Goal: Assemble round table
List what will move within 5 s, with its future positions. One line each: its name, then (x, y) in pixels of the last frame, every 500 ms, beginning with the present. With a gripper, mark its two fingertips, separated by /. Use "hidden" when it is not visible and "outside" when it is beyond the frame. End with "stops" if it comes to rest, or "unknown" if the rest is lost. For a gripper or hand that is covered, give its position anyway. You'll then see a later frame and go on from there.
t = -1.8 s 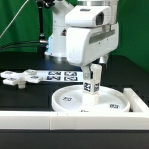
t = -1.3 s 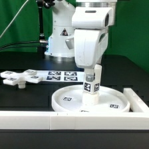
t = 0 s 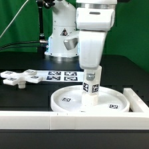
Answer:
gripper: (90, 79)/(92, 73) (87, 78)/(95, 74) (85, 78)/(98, 75) (84, 76)/(100, 76) (84, 76)/(101, 77) (87, 75)/(101, 78) (90, 74)/(99, 79) (92, 75)/(96, 80) (89, 74)/(100, 82) (85, 76)/(105, 80) (82, 78)/(108, 77)

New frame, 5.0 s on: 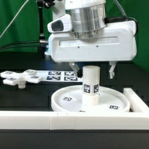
gripper: (82, 78)/(108, 77) (82, 79)/(109, 75) (83, 80)/(106, 74) (90, 81)/(104, 73) (89, 82)/(97, 73) (92, 83)/(92, 73) (92, 83)/(85, 73) (93, 81)/(89, 75) (91, 81)/(90, 75) (87, 80)/(94, 75) (85, 79)/(97, 76)

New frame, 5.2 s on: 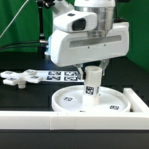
gripper: (84, 79)/(98, 76) (84, 78)/(100, 77) (85, 77)/(101, 78) (88, 76)/(101, 79) (93, 75)/(102, 79) (90, 75)/(105, 81) (85, 78)/(108, 81) (82, 80)/(108, 79) (82, 79)/(107, 75) (83, 80)/(104, 75) (89, 82)/(103, 75)

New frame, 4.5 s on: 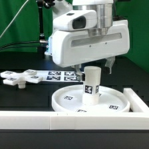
gripper: (83, 80)/(104, 75) (89, 82)/(103, 75) (91, 84)/(98, 75) (90, 84)/(92, 75) (89, 83)/(91, 77) (87, 82)/(95, 77) (84, 82)/(98, 76) (80, 80)/(97, 73) (80, 80)/(97, 73) (83, 79)/(97, 74) (85, 78)/(96, 74)

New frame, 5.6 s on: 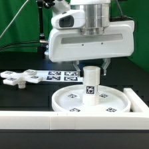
gripper: (83, 77)/(99, 75) (83, 76)/(100, 76) (86, 76)/(100, 78) (88, 75)/(100, 78) (85, 68)/(108, 72) (84, 59)/(108, 61) (65, 58)/(91, 58) (60, 59)/(86, 58) (34, 64)/(59, 63) (28, 65)/(53, 63) (13, 71)/(36, 70)

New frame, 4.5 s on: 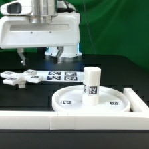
white cross-shaped table base: (22, 78) (22, 78) (22, 78) (22, 78) (22, 78) (22, 78) (22, 78) (22, 78) (22, 77) (44, 70) (64, 62)
gripper: (28, 65)/(53, 63) (13, 71)/(36, 70) (11, 73)/(35, 72) (9, 73)/(32, 72) (9, 74)/(31, 72) (9, 76)/(31, 74) (10, 78)/(32, 76) (11, 79)/(31, 77) (14, 79)/(28, 78) (35, 72)/(51, 70) (57, 62)/(74, 61)

